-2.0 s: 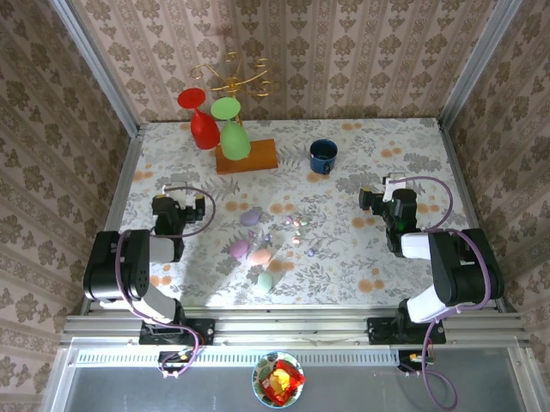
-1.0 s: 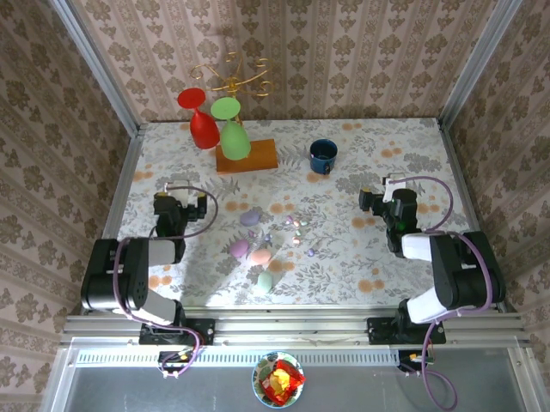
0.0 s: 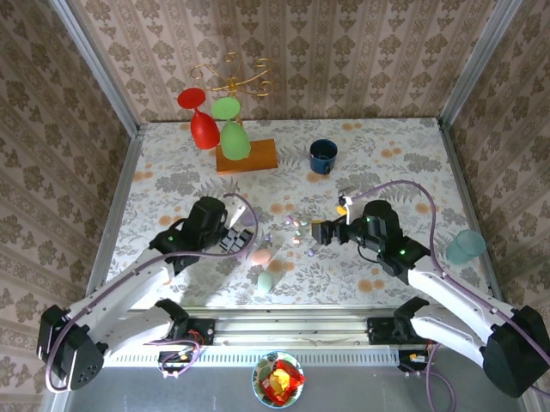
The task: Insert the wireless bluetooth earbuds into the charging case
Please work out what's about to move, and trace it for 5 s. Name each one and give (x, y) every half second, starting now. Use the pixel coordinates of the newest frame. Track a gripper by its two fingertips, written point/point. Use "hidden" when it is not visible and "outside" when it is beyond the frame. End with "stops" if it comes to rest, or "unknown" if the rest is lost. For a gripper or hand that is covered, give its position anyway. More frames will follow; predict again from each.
purple charging case: (239, 248) hidden hidden hidden (248, 233) (275, 234) (287, 232) (289, 225) (291, 217) (296, 202) (298, 200)
robot's left gripper: (221, 210)/(247, 230) (221, 229)/(238, 250) (229, 238)/(243, 255) (235, 246)/(241, 253) (244, 230)/(249, 239) (274, 231)/(276, 242) (284, 231)/(285, 242) (283, 230)/(285, 243) (277, 205)/(291, 234) (287, 192)/(298, 218) (294, 190)/(300, 214)
robot's right gripper: (312, 221)/(336, 209) (300, 237)/(321, 223) (296, 239)/(318, 226) (298, 233)/(321, 222) (304, 227)/(325, 228) (297, 229)/(307, 233) (288, 233)/(297, 237) (288, 234)/(291, 235) (298, 215)/(300, 217) (305, 201)/(304, 204) (307, 199)/(306, 202)

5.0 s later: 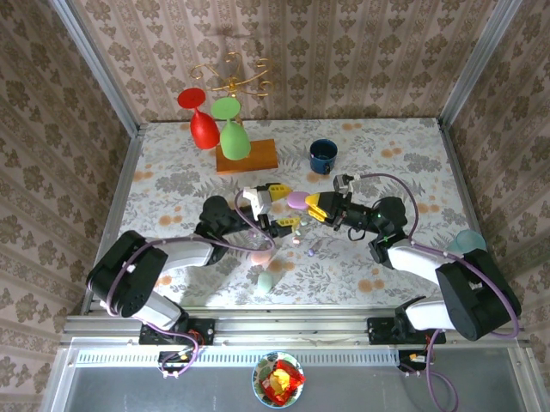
purple charging case: (298, 200) (299, 199) (299, 199) (299, 199) (299, 199) (300, 200) (298, 199) (294, 199) (290, 202) (290, 208) (288, 208)
robot's left gripper: (292, 192)/(300, 217) (296, 192)/(301, 212) (300, 193)/(304, 211) (301, 195)/(305, 211) (303, 195)/(306, 210) (303, 195)/(306, 211) (304, 198)/(306, 210) (295, 197)/(298, 208) (290, 202)/(293, 212) (292, 208)/(294, 219) (288, 208)/(291, 219)
robot's right gripper: (307, 200)/(306, 203) (307, 199)/(306, 202) (308, 199)/(306, 202) (308, 199)/(306, 202) (308, 199)/(307, 202) (309, 199)/(307, 202) (308, 201)/(307, 204) (315, 187)/(318, 191) (309, 203)/(325, 179) (290, 216)/(300, 186) (291, 201)/(305, 175)

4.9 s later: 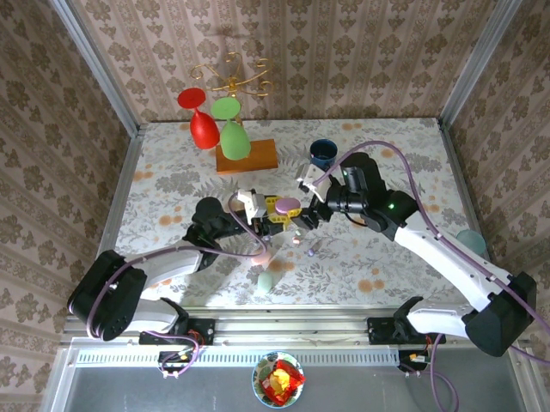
purple charging case: (288, 206) (289, 213) (286, 209) (284, 204) (281, 200) (273, 197) (265, 198) (263, 202) stops
robot's left gripper: (289, 205)/(292, 216) (289, 211)/(292, 222) (287, 208)/(290, 219) (286, 206)/(289, 216) (283, 203)/(287, 213) (281, 202)/(285, 212) (265, 197)/(270, 207) (264, 201)/(269, 211) (266, 207)/(271, 216) stops
robot's right gripper: (290, 210)/(301, 182) (294, 187)/(311, 163) (287, 212)/(298, 183) (285, 214)/(295, 185) (284, 192)/(299, 170) (283, 191)/(299, 168) (309, 174)/(326, 172) (289, 200)/(300, 203) (284, 212)/(293, 214) (283, 217)/(291, 219) (283, 219)/(289, 220)

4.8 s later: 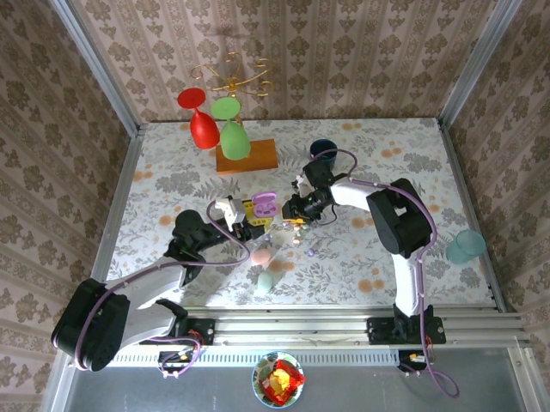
purple charging case: (265, 205) (264, 206) (262, 207) (264, 210) (266, 213) (266, 212) (266, 212) (266, 211) (263, 207) (244, 198) (215, 186)
purple earbud: (287, 223) hidden hidden hidden hidden (272, 215) (270, 216) (269, 215) (268, 211) (249, 201) (221, 187)
robot's left gripper: (266, 207)/(271, 217) (266, 210)/(270, 219) (264, 210)/(269, 219) (263, 212)/(269, 221) (266, 216)/(271, 224) (267, 215)/(272, 223) (266, 214)/(272, 223) (266, 214)/(271, 222) (264, 211)/(270, 220) (240, 192)/(247, 198) (195, 179)/(204, 181)
robot's right gripper: (283, 219)/(290, 220) (284, 219)/(289, 220) (289, 219)/(293, 220) (304, 205)/(309, 204) (291, 204)/(295, 201) (274, 208)/(277, 204) (273, 214)/(276, 209) (269, 216)/(275, 207) (287, 197)/(298, 188) (282, 208)/(295, 207) (256, 224)/(271, 218)

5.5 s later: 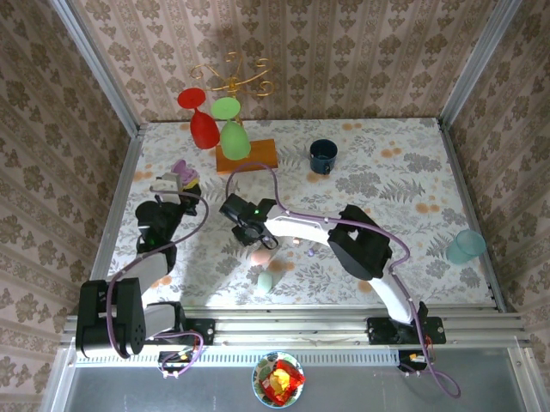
purple charging case: (184, 173) (184, 172) (194, 174) (219, 182) (233, 187) (232, 187) (231, 187) (232, 188) (238, 191) (256, 196) (270, 194)
purple earbud: (191, 173) (191, 173) (201, 176) (225, 184) (239, 190) (238, 190) (237, 190) (238, 190) (244, 194) (254, 198) hidden
robot's left gripper: (185, 178)/(195, 179) (185, 177)/(194, 179) (190, 178)/(199, 180) (225, 187)/(233, 192) (233, 190)/(241, 197) (232, 190)/(240, 196) (231, 190)/(239, 196) (231, 190)/(239, 196) (238, 194)/(246, 201) (258, 194)/(265, 202) (271, 195)/(277, 203)
robot's right gripper: (245, 235)/(255, 229) (248, 235)/(254, 231) (268, 224)/(272, 222) (328, 218)/(332, 217) (335, 222)/(343, 219) (330, 219)/(339, 214) (333, 224)/(340, 219) (337, 223)/(340, 220) (335, 213)/(338, 212) (319, 198)/(322, 198) (295, 192)/(298, 192)

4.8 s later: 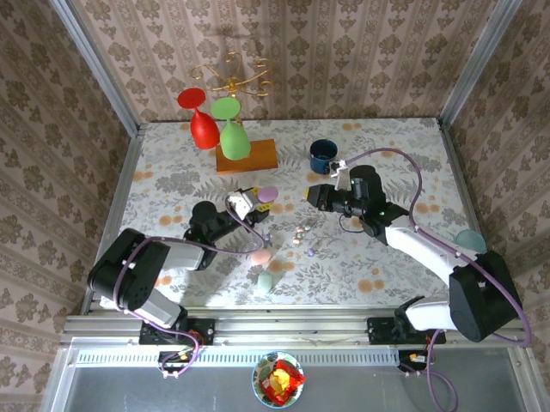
purple charging case: (267, 194) (273, 195) (276, 197) (278, 202) (281, 208) (281, 210) (280, 209) stops
purple earbud: (303, 199) (288, 197) (333, 234) stops
robot's left gripper: (265, 192)/(272, 201) (272, 193)/(278, 202) (275, 196)/(281, 204) (276, 201)/(282, 208) (281, 209)/(285, 217) (282, 212)/(286, 221) (281, 211)/(285, 219) (282, 213)/(285, 222) (278, 210)/(283, 218) stops
robot's right gripper: (306, 192)/(308, 193) (294, 193)/(296, 193) (326, 226)/(328, 227) (326, 222)/(341, 226) (299, 218)/(314, 204) (286, 218)/(298, 199) (284, 215)/(298, 196) (284, 200)/(299, 184) (298, 196)/(315, 181) (335, 215)/(345, 219) (331, 226)/(339, 230)

